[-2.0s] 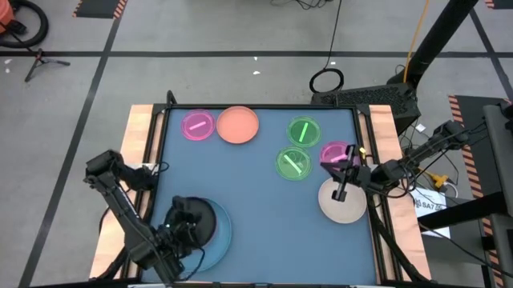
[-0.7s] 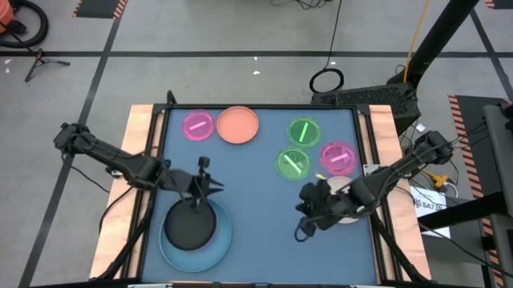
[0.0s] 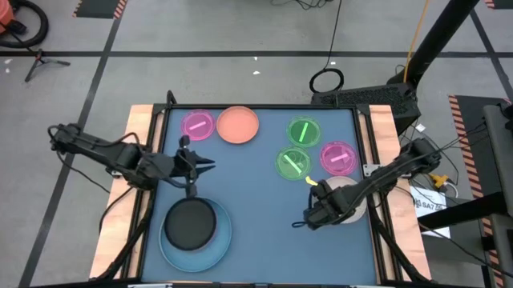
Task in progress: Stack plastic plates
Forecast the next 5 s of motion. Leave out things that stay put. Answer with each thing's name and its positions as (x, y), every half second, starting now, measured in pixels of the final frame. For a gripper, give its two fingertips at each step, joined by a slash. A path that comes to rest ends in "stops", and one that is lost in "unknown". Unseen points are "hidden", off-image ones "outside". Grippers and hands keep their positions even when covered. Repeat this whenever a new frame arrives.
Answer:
beige plate: (342, 200) (342, 200) (341, 200) (317, 199) (283, 188) (246, 190) (218, 200) (203, 211) (200, 215) stops
robot's left gripper: (215, 162)/(215, 166) (203, 161)/(204, 165) (201, 164)/(202, 168) (197, 164)/(198, 168) (195, 159)/(196, 163) stops
robot's right gripper: (321, 205)/(326, 202) (318, 208)/(323, 204) (320, 208)/(320, 208) (306, 216)/(306, 216) (275, 210)/(275, 210) (246, 211)/(245, 211) (231, 221)/(231, 220) (222, 224)/(222, 224) (221, 226)/(218, 223) stops

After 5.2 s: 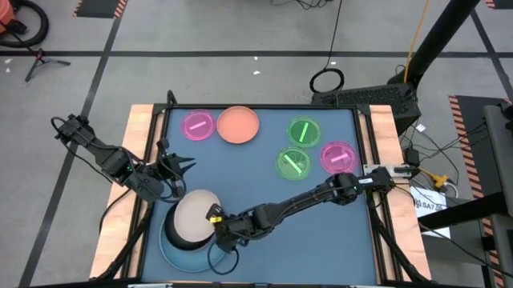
beige plate: (198, 216) (196, 218) (190, 224) stops
orange plate: (237, 125) (237, 125) (237, 125) (237, 125) (237, 125) (237, 125) (237, 125) (234, 132) (230, 144) (225, 157) (219, 171)
robot's right gripper: (217, 228)/(214, 225) (214, 228)/(212, 226) (216, 228)/(209, 220) (228, 189)/(225, 180) (225, 154)/(225, 146) (225, 145)/(226, 140) (232, 144)/(232, 139) (232, 145)/(233, 140) (233, 145)/(233, 145) (229, 163)/(229, 163) (216, 210)/(216, 210)

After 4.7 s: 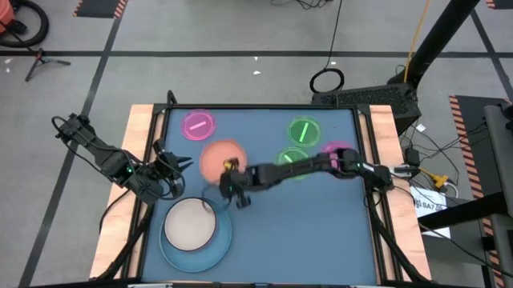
orange plate: (223, 162) (216, 178) (209, 194) (203, 206) (203, 206) (203, 206) (201, 209) (195, 218) (190, 224) stops
robot's left gripper: (192, 159)/(193, 163) (192, 156)/(193, 159) (191, 153)/(193, 157) (191, 153)/(193, 157) (192, 158)/(194, 162) (206, 189)/(207, 192) (200, 219)/(200, 223) (180, 241)/(180, 245) (179, 240)/(179, 244) (211, 220)/(211, 224) (219, 218)/(219, 222)
robot's right gripper: (226, 183)/(226, 183) (214, 221)/(214, 221) (213, 231)/(212, 230) (213, 230)/(210, 225) (227, 201)/(226, 198) (248, 195)/(248, 194) (258, 186)/(258, 185) stops

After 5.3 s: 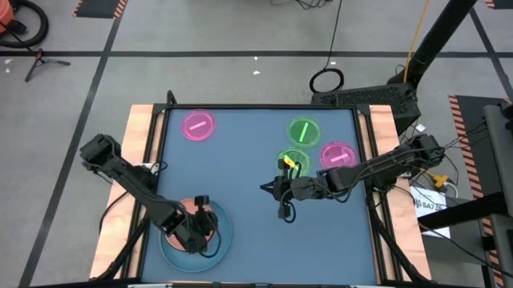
translucent green plate: (293, 163) (293, 163) (293, 163) (293, 163) (293, 163) (293, 163) (293, 163) (292, 163) (289, 164) (287, 165) (276, 167)
robot's left gripper: (218, 223)/(218, 226) (211, 224)/(211, 228) (210, 214)/(209, 218) (207, 179)/(208, 183) (202, 171)/(203, 174) stops
robot's right gripper: (260, 186)/(260, 185) (260, 186)/(260, 185) (261, 181)/(261, 181) (295, 166)/(295, 166) (309, 156)/(312, 155) (308, 154)/(312, 153) (305, 156)/(311, 153) (304, 157)/(310, 155) (299, 158)/(303, 156) (300, 156)/(301, 156) (291, 154)/(291, 154)

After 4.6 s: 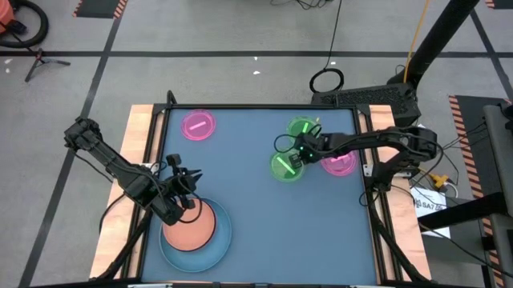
translucent green plate: (287, 165) (273, 167) (253, 180) (223, 198) (200, 212) (196, 217) (190, 223) stops
robot's left gripper: (201, 170)/(202, 174) (201, 170)/(203, 173) (201, 161)/(203, 165) (199, 170)/(201, 174) (198, 173)/(200, 177) (198, 173)/(200, 177) (199, 176)/(200, 180) (199, 178)/(200, 182) (205, 155)/(207, 158) (204, 138)/(206, 141) (206, 136)/(208, 138)
robot's right gripper: (300, 156)/(300, 156) (287, 155)/(287, 155) (268, 167)/(268, 167) (237, 182)/(237, 182) (214, 193)/(214, 193) (210, 196)/(212, 194) (212, 201)/(214, 198) (236, 194)/(237, 190) (269, 169)/(270, 165) (285, 160)/(286, 155) (286, 160)/(287, 156)

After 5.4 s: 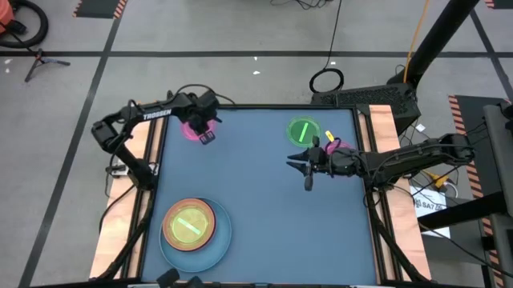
robot's left gripper: (201, 128)/(203, 130) (202, 128)/(204, 130) (204, 131)/(204, 131) (203, 128)/(206, 132) (204, 128)/(208, 133) (202, 132)/(206, 137) (206, 134)/(209, 140) (206, 132)/(210, 137) (207, 136)/(211, 141) stops

